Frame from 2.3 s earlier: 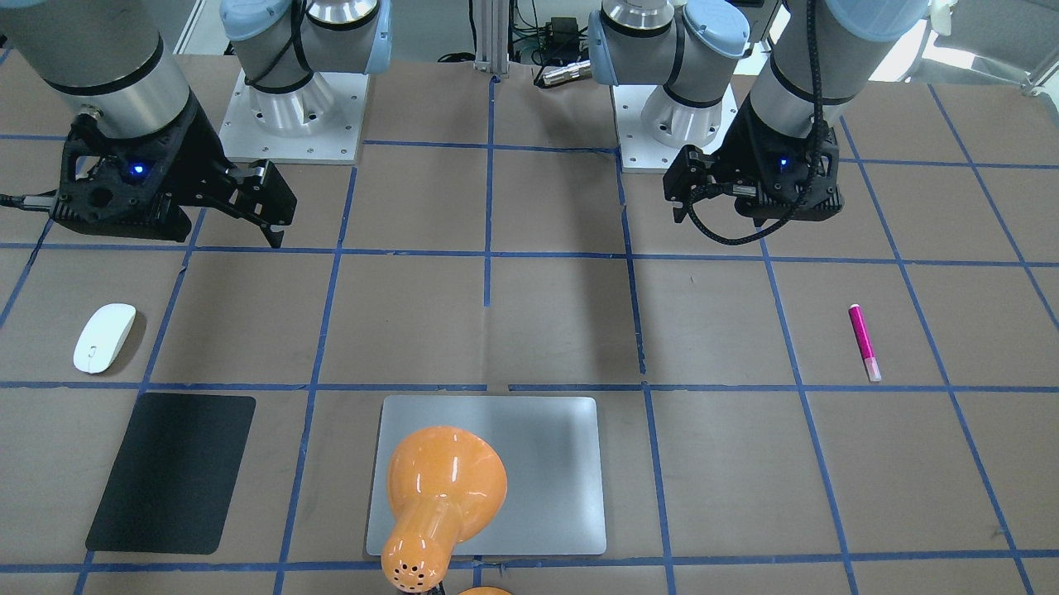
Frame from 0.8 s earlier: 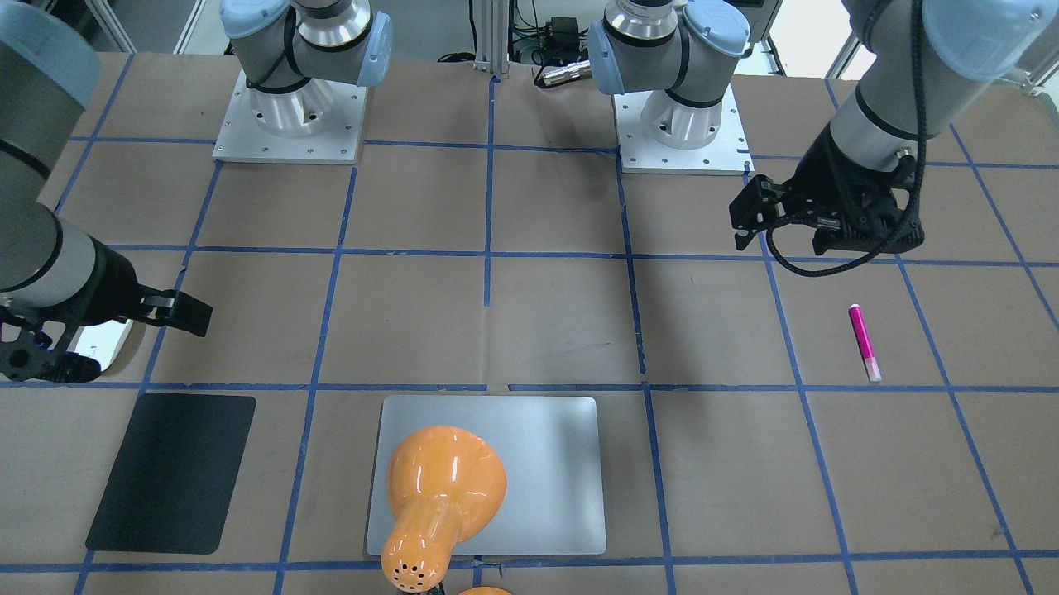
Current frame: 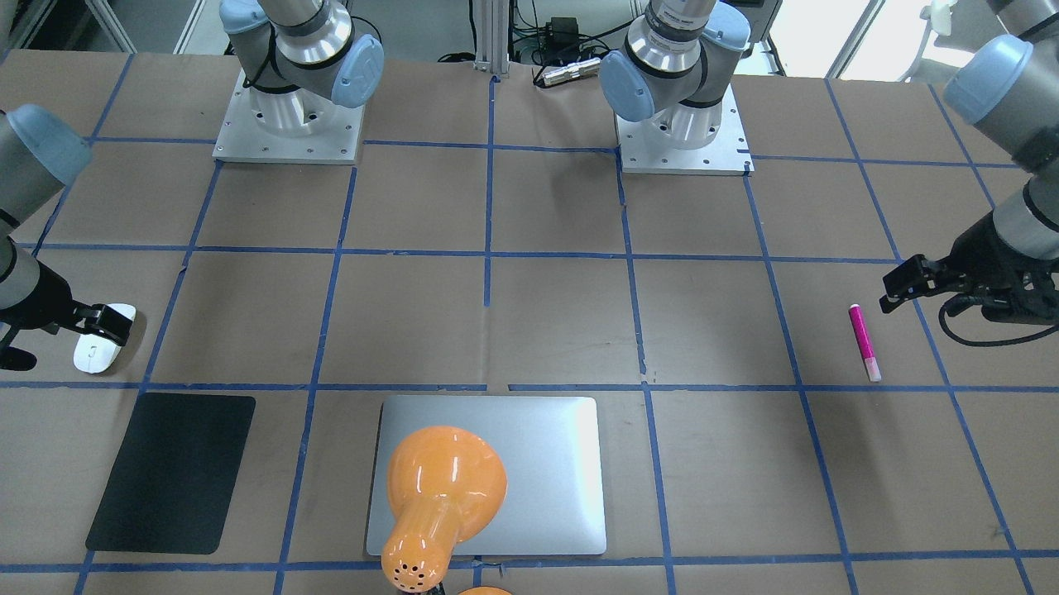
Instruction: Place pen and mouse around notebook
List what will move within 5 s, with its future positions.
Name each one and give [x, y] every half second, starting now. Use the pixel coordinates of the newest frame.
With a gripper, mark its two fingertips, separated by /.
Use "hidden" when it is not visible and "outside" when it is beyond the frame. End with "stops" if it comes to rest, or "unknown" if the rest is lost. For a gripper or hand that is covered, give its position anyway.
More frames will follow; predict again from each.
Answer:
white computer mouse: [104, 337] [101, 339] [97, 341] [88, 351] [134, 406] [178, 457] [181, 470] stops
pink pen: [864, 342] [864, 342] [864, 342] [864, 342] [864, 342] [864, 342] [866, 342] [866, 350] [863, 363] [825, 371] [737, 373]
robot's left gripper: [941, 311]/[880, 307] [929, 330]/[873, 328] [907, 338]/[855, 336] [893, 343]/[849, 343] [883, 345]/[850, 345] [879, 346]/[848, 346] [868, 347]/[857, 347] [887, 349]/[878, 349] [899, 370]/[888, 370] [845, 380]/[834, 383] [740, 375]/[731, 380]
robot's right gripper: [123, 341]/[60, 330] [128, 333]/[66, 324] [124, 340]/[66, 331] [106, 354]/[66, 349] [111, 400]/[64, 394] [207, 460]/[163, 454] [201, 475]/[156, 469] [200, 474]/[156, 469] [203, 475]/[136, 468] [182, 442]/[103, 434] [275, 297]/[187, 298]

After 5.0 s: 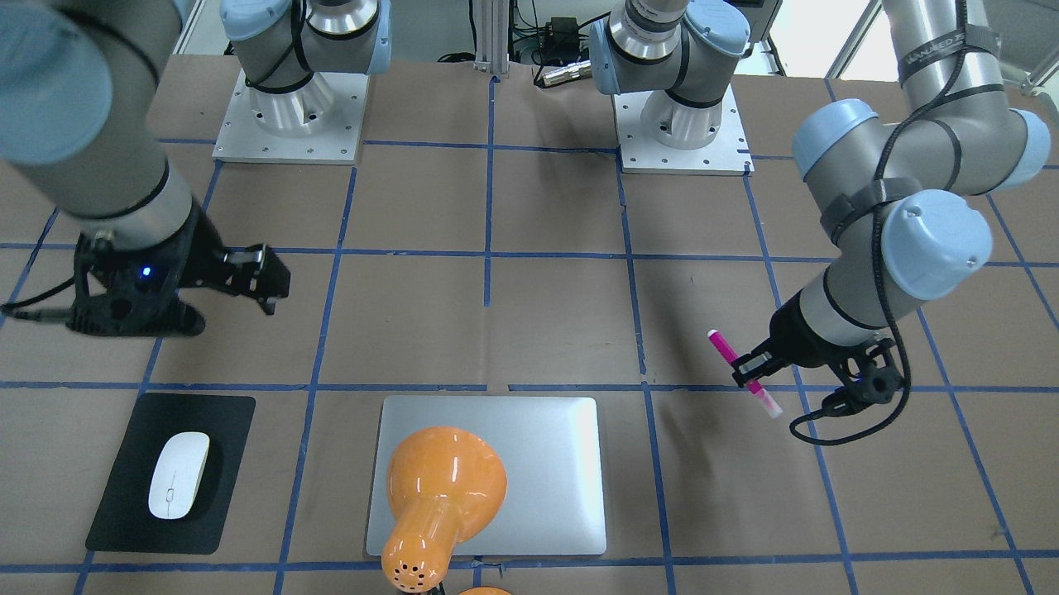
pink pen: [745, 374] [653, 364] [601, 355] [552, 346] [502, 337] [491, 329] stops
robot's left gripper: [748, 375]/[739, 380] [661, 366]/[654, 374] [582, 354]/[577, 364] [527, 354]/[523, 364] [507, 336]/[504, 346] [494, 326]/[492, 335] [495, 324]/[492, 333] [496, 324]/[493, 335] [512, 318]/[499, 354] [578, 330]/[542, 373] [698, 323]/[642, 352]
robot's right gripper: [268, 309]/[180, 310] [305, 228]/[218, 229] stops

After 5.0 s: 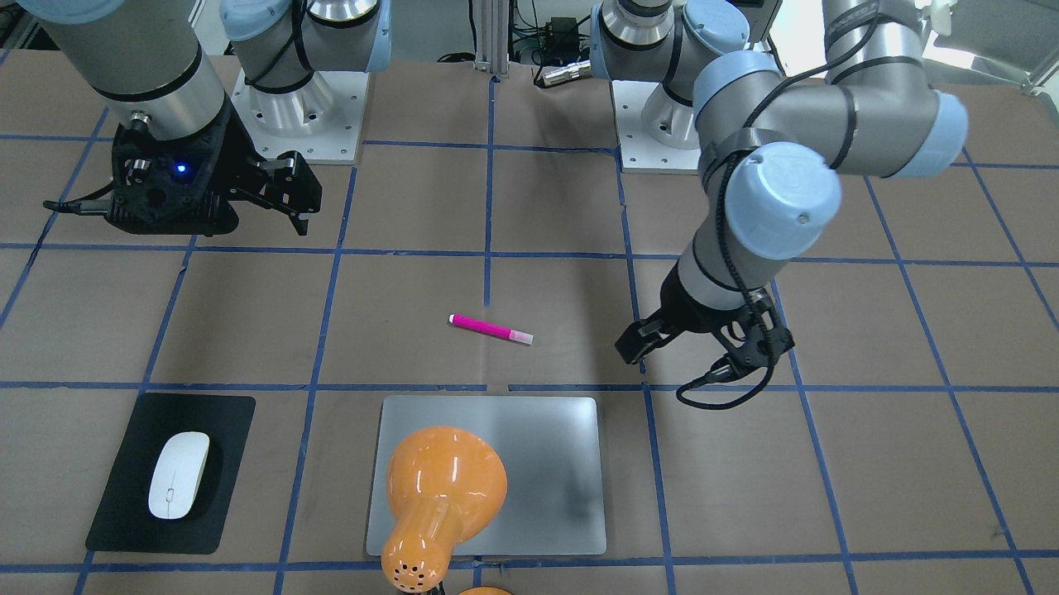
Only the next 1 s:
robot's left gripper: [687, 325]/[632, 356] [762, 272]/[693, 287] [762, 238]/[690, 244]

